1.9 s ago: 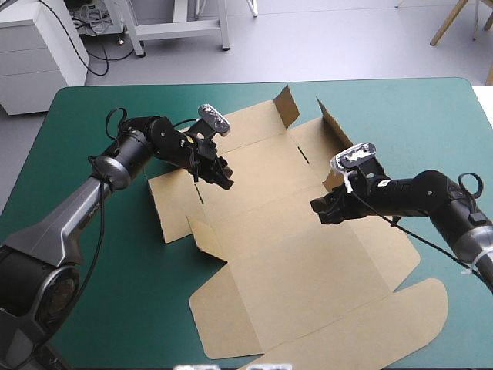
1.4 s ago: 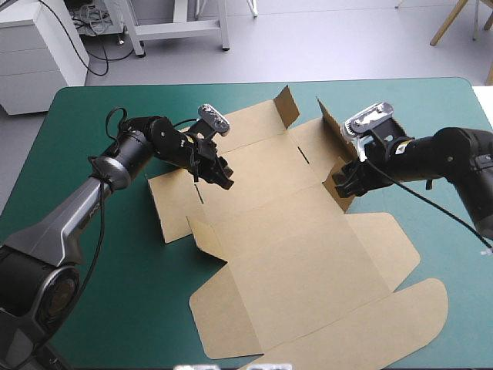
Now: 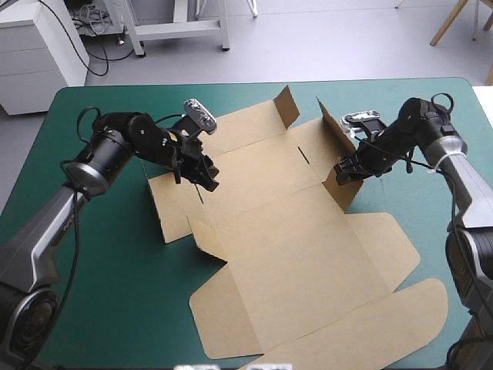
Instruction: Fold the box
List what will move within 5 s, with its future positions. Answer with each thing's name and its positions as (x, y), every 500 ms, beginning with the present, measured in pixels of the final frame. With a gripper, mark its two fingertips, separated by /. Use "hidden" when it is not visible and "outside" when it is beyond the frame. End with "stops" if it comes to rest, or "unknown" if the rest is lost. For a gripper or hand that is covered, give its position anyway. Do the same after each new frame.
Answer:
brown cardboard box: (295, 237) (295, 237) (295, 237) (297, 235) (295, 232) (275, 237) (259, 243) stops
left gripper: (213, 189)/(217, 171) (182, 196)/(187, 178) (165, 221)/(170, 200) (140, 242)/(142, 209) (114, 270)/(106, 231) (99, 288)/(88, 245) (86, 304)/(72, 257) (84, 297)/(69, 248) (86, 278)/(65, 231) (110, 246)/(88, 208) (133, 209)/(115, 184)
right gripper: (340, 182)/(338, 168) (333, 184)/(333, 170) (337, 184)/(333, 172) (338, 182)/(334, 174) (326, 176)/(324, 172) (293, 172)/(293, 169) (264, 171)/(264, 167) (255, 176)/(256, 165) (281, 166)/(286, 149) (318, 162)/(327, 144) (352, 187)/(365, 168)

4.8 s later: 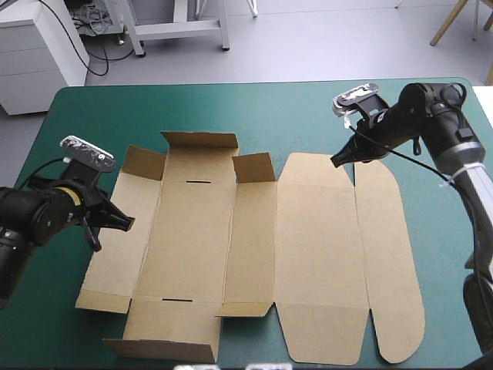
left gripper: (129, 227)/(108, 196) (136, 190)/(124, 170) (52, 170)/(47, 161) (26, 170)/(26, 158) (42, 173)/(32, 163) (70, 200)/(58, 198) (98, 228)/(84, 232) (125, 245)/(108, 255) (143, 248)/(122, 259) (143, 252)/(127, 257) (143, 245)/(136, 244)
right gripper: (335, 163)/(347, 145) (372, 213)/(387, 193) (384, 251)/(398, 220) (386, 257)/(400, 224) (383, 260)/(398, 228) (383, 258)/(398, 226) (383, 256)/(398, 224) stops

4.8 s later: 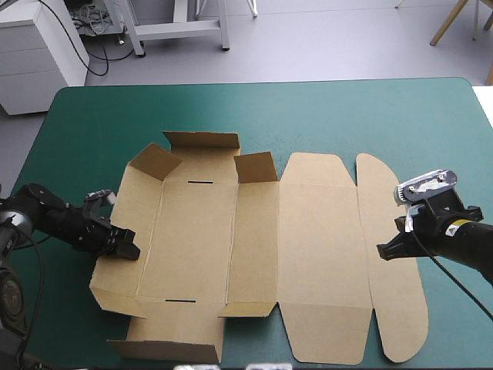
brown cardboard box: (262, 247) (266, 249) (282, 243) (288, 242) (283, 248) (277, 255) stops
left gripper: (139, 254)/(132, 254) (149, 232)/(143, 229) (181, 186)/(177, 182) (206, 165)/(204, 160) (219, 170)/(217, 164) (231, 176)/(231, 168) (233, 178)/(233, 171) stops
right gripper: (382, 255)/(398, 223) (383, 251)/(398, 217) (386, 241)/(401, 204) (387, 234)/(403, 197) (387, 231)/(404, 195) (386, 227)/(404, 192) (385, 188)/(395, 157) (384, 138)/(382, 113) (377, 114)/(369, 95) (363, 124)/(357, 109) (361, 144)/(355, 130)

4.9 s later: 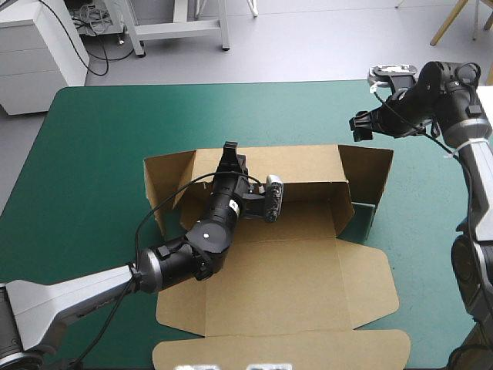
right gripper: (360, 139)/(354, 125) (364, 169)/(356, 157) (362, 210)/(352, 197) (355, 223)/(344, 209) (349, 235)/(336, 220) (344, 239)/(328, 225) (358, 184)/(345, 157) (371, 129)/(362, 90) (374, 92)/(367, 54) (365, 97)/(358, 74) (359, 131)/(352, 114)

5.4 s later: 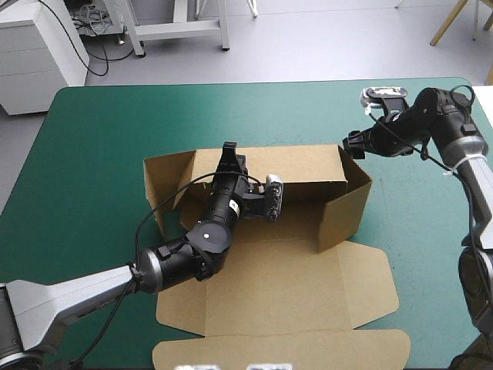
brown cardboard box: (273, 257) (273, 258) (273, 258) (273, 258) (270, 259) (268, 259) (267, 260) (265, 262) (268, 268) stops
left gripper: (231, 180)/(231, 173) (231, 181)/(231, 173) (231, 181)/(231, 173) (231, 181)/(231, 173) (230, 180)/(230, 173) (229, 180)/(229, 172) (233, 183)/(234, 169) (239, 188)/(242, 165) (263, 223)/(272, 188) (274, 221)/(281, 179) (214, 186)/(216, 151)
right gripper: (355, 157)/(347, 144) (356, 179)/(345, 165) (357, 201)/(342, 187) (357, 222)/(340, 207) (346, 224)/(334, 204) (335, 226)/(328, 200) (330, 226)/(325, 198) stops

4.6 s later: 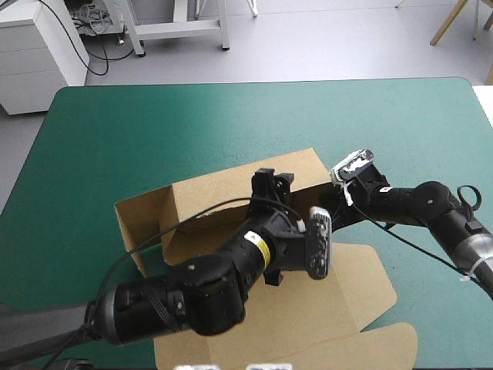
brown cardboard box: (268, 268) (269, 268) (276, 264) (298, 252) (303, 243) (297, 234) (293, 230) stops
left gripper: (276, 220)/(282, 177) (201, 179)/(203, 146) (133, 142)/(127, 117) (113, 136)/(97, 107) (113, 136)/(97, 107) (113, 136)/(97, 107) (112, 136)/(96, 107) (113, 135)/(97, 107) (116, 135)/(100, 106) (116, 135)/(101, 106) (118, 138)/(103, 111)
right gripper: (326, 229)/(321, 200) (326, 227)/(322, 200) (332, 219)/(331, 197) (350, 196)/(355, 187) (343, 165)/(348, 159) (328, 152)/(336, 149) (332, 149)/(341, 147) (338, 145)/(348, 143) (329, 162)/(343, 159) (332, 165)/(342, 163) (335, 163)/(342, 161)

